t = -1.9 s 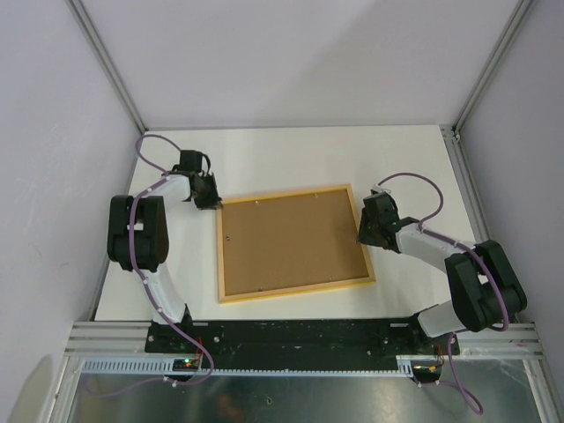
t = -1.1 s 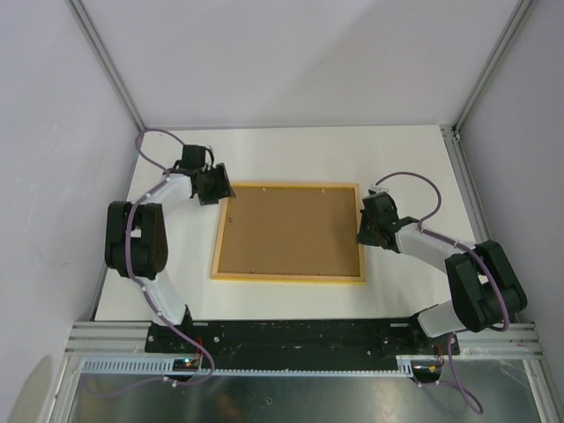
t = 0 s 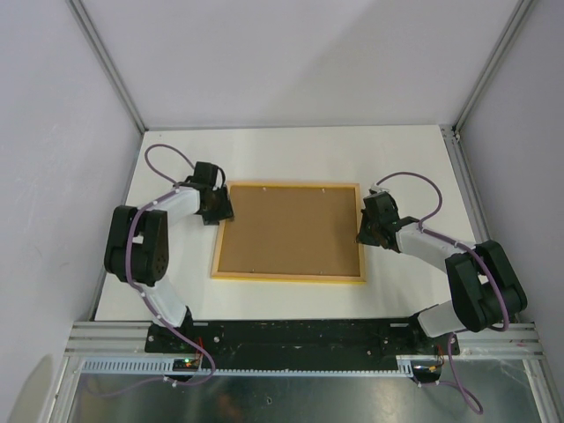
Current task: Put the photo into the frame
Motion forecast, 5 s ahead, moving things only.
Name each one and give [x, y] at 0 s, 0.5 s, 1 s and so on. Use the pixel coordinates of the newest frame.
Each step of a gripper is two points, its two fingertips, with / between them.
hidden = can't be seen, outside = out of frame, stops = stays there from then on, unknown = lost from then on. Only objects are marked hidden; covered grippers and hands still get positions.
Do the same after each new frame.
robot's left gripper: [220, 222]/[232, 219] [222, 219]/[225, 218] [222, 219]/[225, 218] [222, 218]/[226, 217] [222, 216]/[227, 214] [219, 213]/[229, 210] [218, 211]/[231, 208] [222, 209]/[235, 205] [225, 208]/[234, 205] stops

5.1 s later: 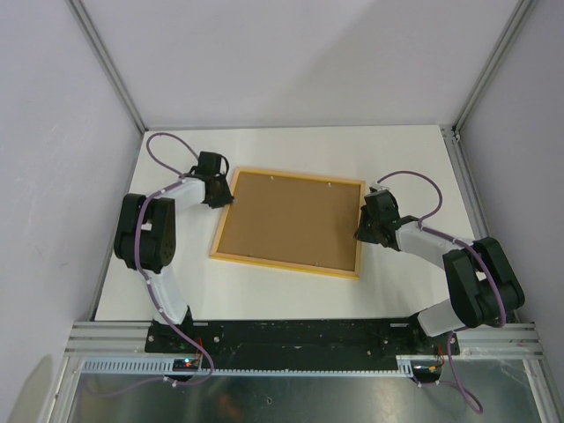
yellow picture frame with photo: [293, 221] [292, 222] [292, 222] [292, 222] [292, 222] [294, 222] [296, 220] [295, 220] [294, 220] [293, 215] [290, 201]
robot's left gripper: [226, 205]/[231, 203] [222, 211]/[236, 207] [235, 200]/[254, 198] [271, 224]/[290, 231] [292, 236]/[310, 251] [311, 254]/[326, 281] [319, 262]/[330, 290] [316, 257]/[324, 278] [320, 254]/[325, 266] [325, 252]/[326, 257] [321, 227]/[324, 231]
robot's right gripper: [357, 235]/[361, 236] [357, 235]/[361, 236] [354, 233]/[366, 235] [356, 224]/[363, 225] [359, 227]/[361, 227] [364, 224]/[367, 224] [366, 220]/[369, 221] [364, 221]/[367, 222] [363, 221]/[367, 221] [364, 212]/[367, 212] [367, 184]/[390, 189]

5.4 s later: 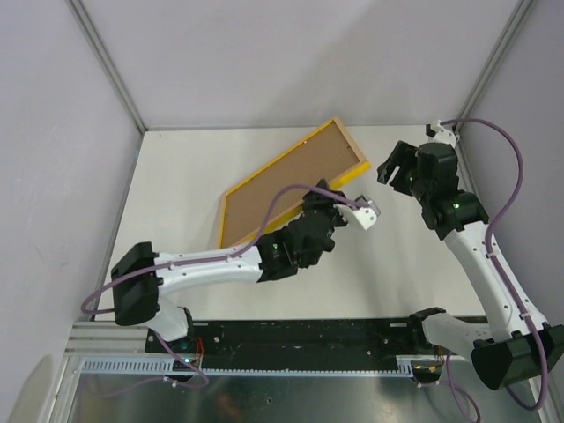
yellow picture frame with photo: [286, 187] [284, 176] [285, 166] [259, 141] [242, 189] [254, 210] [274, 227] [280, 232] [281, 236] [280, 241] [281, 244]
robot's left gripper: [326, 181]/[329, 186] [325, 155]/[330, 161] [320, 127]/[326, 133] [255, 84]/[261, 86] [239, 122]/[244, 122] [240, 144]/[244, 143] [243, 173]/[246, 170] [247, 181]/[251, 179] [245, 192]/[253, 187] [240, 198]/[254, 188] [227, 197]/[244, 186]
robot's right gripper: [381, 168]/[403, 176] [382, 175]/[402, 185] [376, 182]/[395, 192] [370, 188]/[387, 196] [365, 192]/[382, 200] [363, 199]/[379, 207] [361, 205]/[378, 213] [360, 211]/[377, 219] [358, 214]/[375, 222] [356, 216]/[372, 224] [351, 218]/[368, 226]

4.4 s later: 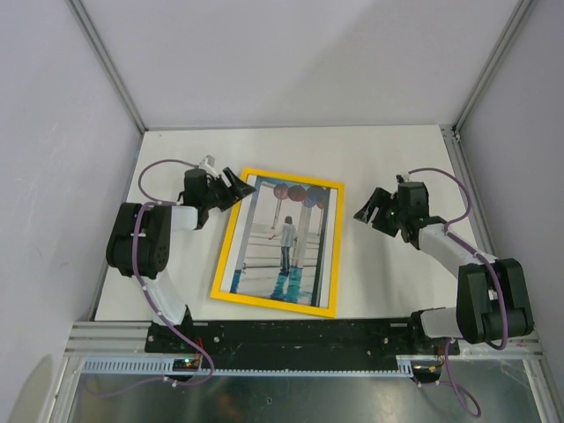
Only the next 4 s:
yellow picture frame with photo: [280, 241] [281, 244] [281, 244] [281, 244] [287, 241] [297, 233] stops
robot's left gripper: [241, 197]/[254, 188] [230, 200]/[247, 189] [211, 204]/[212, 203] [213, 242]/[213, 242] [232, 236]/[232, 236] [241, 230]/[241, 230] [241, 228]/[241, 228] [218, 198]/[242, 188] [207, 192]/[234, 184]
robot's right gripper: [356, 216]/[372, 224] [353, 217]/[369, 225] [345, 230]/[356, 234] [346, 244]/[346, 244] [349, 233]/[349, 233] [355, 220]/[355, 220] [355, 219]/[356, 220] [358, 200]/[377, 209] [357, 190]/[377, 199]

